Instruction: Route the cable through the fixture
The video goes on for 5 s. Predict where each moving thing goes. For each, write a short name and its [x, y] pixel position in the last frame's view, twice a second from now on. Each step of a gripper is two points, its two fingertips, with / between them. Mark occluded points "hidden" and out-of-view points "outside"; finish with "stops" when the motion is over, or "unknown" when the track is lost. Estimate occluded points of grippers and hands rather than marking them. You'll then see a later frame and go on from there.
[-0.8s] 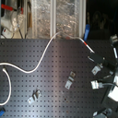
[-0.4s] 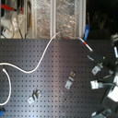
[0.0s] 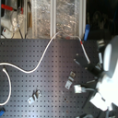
robot's right gripper: [95, 77]/[95, 76] [89, 79]/[89, 78] [92, 77]/[92, 76] [94, 73]/[95, 72] [98, 70]/[98, 69] [96, 66]/[97, 65] [96, 65]/[97, 64] [96, 64]/[96, 63] [92, 60]/[92, 59] [91, 65]/[92, 64] [96, 67]/[96, 65]

